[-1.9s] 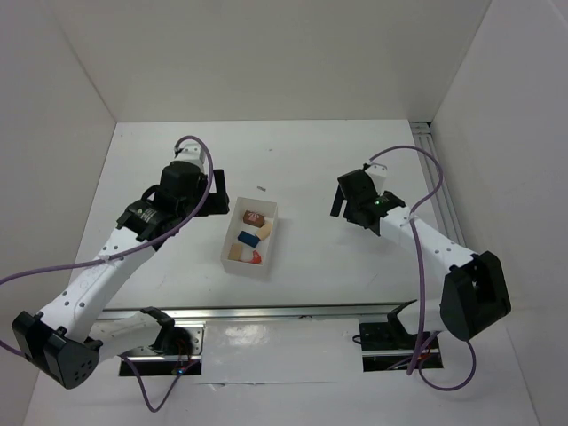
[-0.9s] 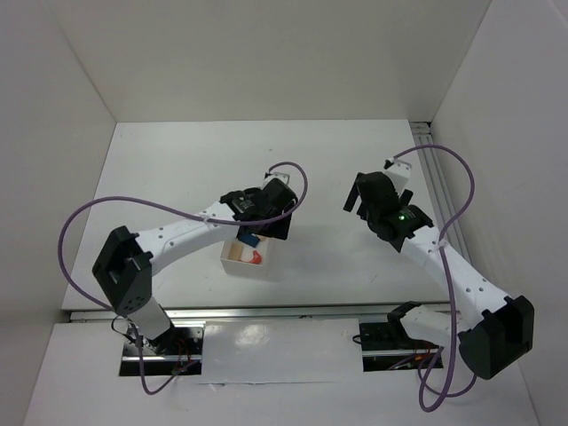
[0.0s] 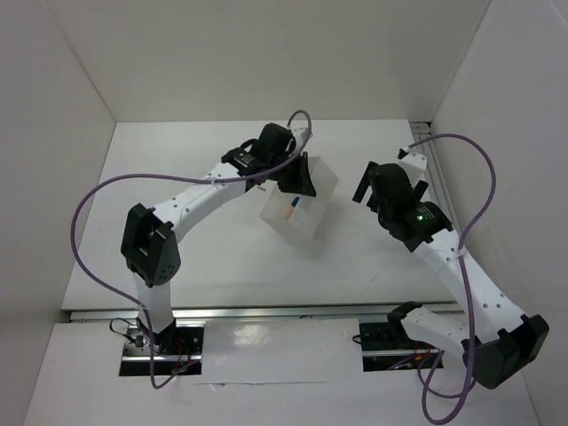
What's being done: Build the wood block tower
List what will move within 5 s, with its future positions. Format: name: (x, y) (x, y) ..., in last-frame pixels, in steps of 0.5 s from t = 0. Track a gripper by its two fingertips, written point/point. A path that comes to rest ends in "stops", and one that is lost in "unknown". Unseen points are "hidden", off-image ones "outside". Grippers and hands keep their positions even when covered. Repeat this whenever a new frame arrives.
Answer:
white perforated plastic bin: (299, 200) (319, 200) (331, 199) (333, 194) (345, 193) (343, 191) (272, 145) (192, 165) (162, 172) stops
blue block: (295, 201) hidden hidden hidden (299, 190) stops
natural wood block: (288, 213) hidden hidden hidden (318, 196) hidden (318, 196) (318, 196) (318, 196) (318, 196) hidden
robot's left gripper: (315, 193)/(315, 193) (329, 188)/(329, 188) (327, 189)/(327, 189) (331, 177)/(331, 177) (343, 177)/(343, 177) (350, 182)/(350, 182) (279, 128)/(279, 128) (204, 164)/(204, 164) (177, 165)/(177, 165) (181, 139)/(209, 140) (205, 185)/(234, 182)
robot's right gripper: (365, 189)/(397, 201) (376, 188)/(409, 201) (376, 191)/(409, 203) (372, 193)/(405, 204) (370, 192)/(403, 203) (373, 184)/(406, 196) (380, 172)/(414, 186) (333, 201)/(363, 205) (314, 196)/(342, 199) (305, 185)/(331, 188) (301, 199)/(317, 199)

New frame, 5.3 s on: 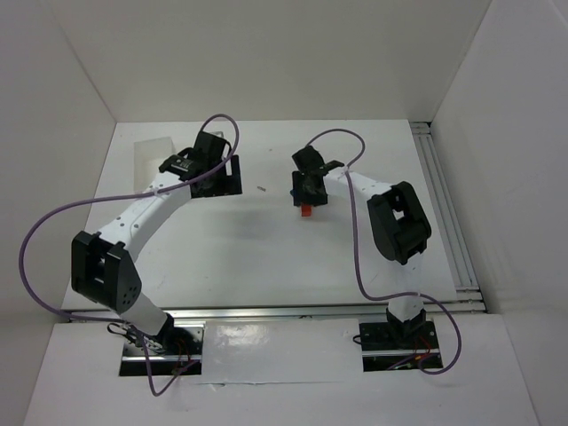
robot's left gripper: (209, 193)/(237, 191) (216, 194)/(244, 191) (222, 195)/(250, 195) (220, 193)/(249, 192) (220, 193)/(249, 191) (219, 193)/(248, 192) (216, 193)/(245, 192) (203, 187)/(232, 183) (206, 188)/(234, 184) (217, 186)/(244, 183) (271, 169)/(289, 166)
robot's right gripper: (298, 205)/(314, 205) (317, 213)/(333, 212) (309, 197)/(337, 199) (305, 201)/(331, 203) (307, 202)/(325, 203) (292, 211)/(310, 210) (286, 201)/(311, 201) (310, 183)/(329, 187) (307, 195)/(322, 198) (316, 194)/(325, 195) (318, 177)/(328, 177)

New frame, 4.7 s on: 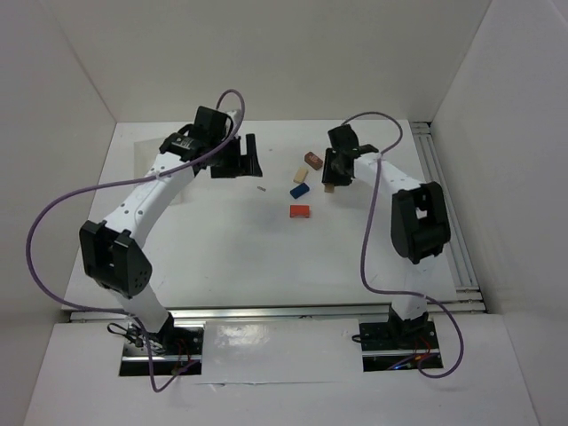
natural wood block: (329, 185) (318, 193) (316, 200) (314, 203) (311, 205) (310, 206) (311, 187) (324, 178) hidden hidden hidden
robot's left gripper: (237, 175)/(261, 174) (281, 174)/(296, 169) (297, 183)/(307, 174) (302, 187)/(310, 179) (305, 200)/(310, 195) (307, 200)/(309, 198) (305, 178)/(307, 178) (327, 183)/(330, 184) (329, 181)/(332, 182) (329, 187)/(333, 187) (328, 189)/(332, 190)
robot's right gripper: (325, 183)/(334, 184) (316, 193)/(325, 191) (310, 198)/(319, 196) (307, 201)/(316, 198) (306, 203)/(315, 200) (305, 205)/(315, 202) (334, 190)/(363, 191) (371, 191)/(402, 203) (377, 190)/(409, 203) stops

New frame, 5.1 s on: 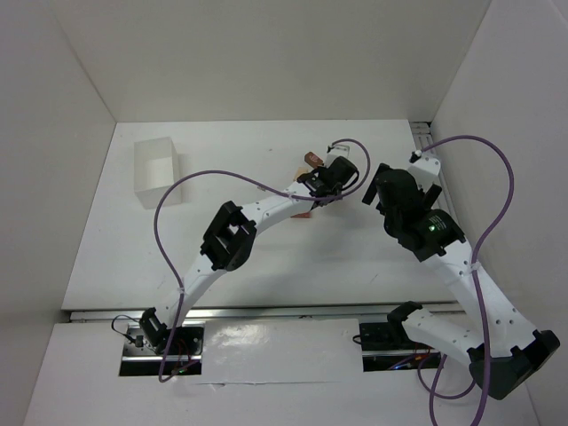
natural wood block: (301, 175) (301, 175) (301, 175) (301, 175) (301, 175) (297, 175) (291, 173) (284, 156) (282, 176) stops
robot's left gripper: (328, 189)/(332, 190) (322, 190)/(338, 193) (296, 164)/(316, 166) (243, 167)/(262, 165) (207, 180)/(228, 176) (204, 189)/(225, 184) (201, 187)/(222, 181) (221, 158)/(238, 150) (265, 169)/(276, 162) (275, 176)/(283, 170) (280, 174)/(283, 172)
robot's right gripper: (377, 189)/(410, 203) (375, 188)/(407, 202) (360, 185)/(392, 196) (318, 166)/(347, 171) (292, 170)/(315, 172) (291, 177)/(308, 178) (287, 175)/(296, 175) (281, 161)/(290, 159) (281, 184)/(290, 180) stops

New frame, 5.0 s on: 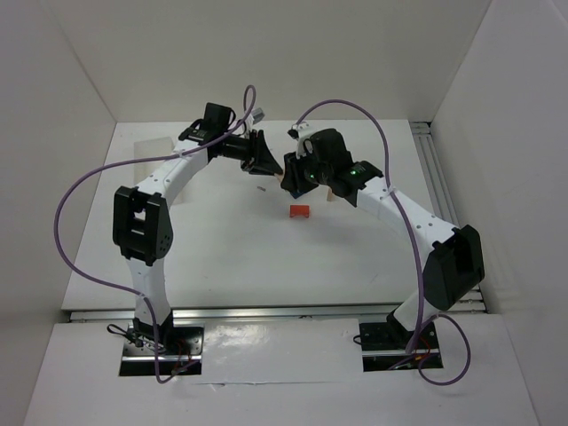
natural wood block: (281, 178) (286, 171) (303, 171) (317, 178) (315, 187) (310, 187) (318, 188) stops
robot's left gripper: (280, 174)/(283, 172) (279, 170)/(281, 168) (303, 168)/(307, 168) (313, 170)/(317, 171) (314, 180)/(318, 180) (308, 179)/(312, 179) (318, 176)/(322, 177) (316, 183)/(320, 184) (311, 182)/(326, 186) (306, 183)/(324, 188) (291, 165)/(313, 169)
robot's right gripper: (282, 185)/(290, 181) (283, 186)/(308, 176) (356, 175)/(388, 184) (367, 175)/(399, 187) (367, 175)/(400, 188) (364, 176)/(397, 188) (365, 176)/(398, 188) (365, 176)/(398, 188) (365, 176)/(397, 189) (363, 177)/(396, 189) (359, 178)/(392, 190)

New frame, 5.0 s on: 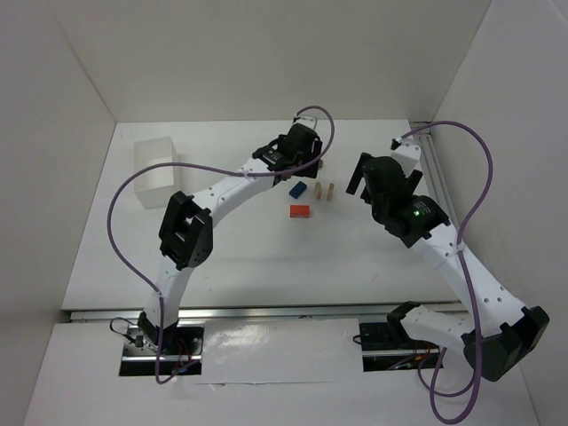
blue block: (297, 190) (297, 190) (297, 190) hidden (270, 183) (277, 191) (279, 188) (279, 189) (285, 184) (337, 161) hidden
robot's left gripper: (291, 164)/(312, 168) (278, 185)/(299, 191) (286, 190)/(302, 195) (285, 189)/(293, 192) (262, 188)/(270, 190) (269, 194)/(276, 197) (271, 192)/(278, 195) (271, 193)/(278, 197) (266, 190)/(283, 199) (272, 187)/(273, 188) (294, 186)/(294, 186)
robot's right gripper: (359, 178)/(392, 190) (357, 179)/(389, 190) (354, 180)/(387, 191) (349, 183)/(381, 192) (311, 178)/(335, 183) (287, 175)/(303, 183) (282, 183)/(295, 190) (279, 186)/(285, 189) (282, 177)/(286, 178) (344, 152)/(349, 153) (358, 185)/(363, 186)

